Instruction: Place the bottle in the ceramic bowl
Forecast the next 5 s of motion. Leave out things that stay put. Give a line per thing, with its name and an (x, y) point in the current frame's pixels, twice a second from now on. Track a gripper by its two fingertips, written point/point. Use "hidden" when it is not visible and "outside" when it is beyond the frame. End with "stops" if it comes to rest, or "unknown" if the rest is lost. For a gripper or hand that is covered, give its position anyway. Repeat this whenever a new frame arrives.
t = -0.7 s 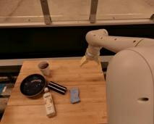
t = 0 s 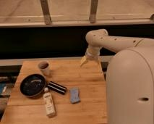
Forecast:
robot's right gripper: (81, 67)/(96, 65) (81, 67)/(96, 65) (81, 67)/(96, 65) (80, 68)/(95, 65) (66, 76)/(81, 70) (45, 85)/(60, 75) (44, 85)/(59, 75) (42, 90)/(57, 80) (35, 104)/(51, 91) (36, 108)/(51, 96) (39, 110)/(54, 99)

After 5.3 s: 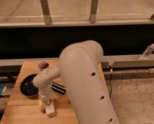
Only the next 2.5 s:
white plastic bottle: (49, 103) (49, 104) (48, 98) (45, 88) (38, 85) (31, 82)
robot's right gripper: (41, 111)/(53, 103) (47, 107)/(49, 105) (48, 101)/(49, 100) (46, 91)/(47, 90) (36, 85)/(37, 84) (29, 85)/(34, 80)

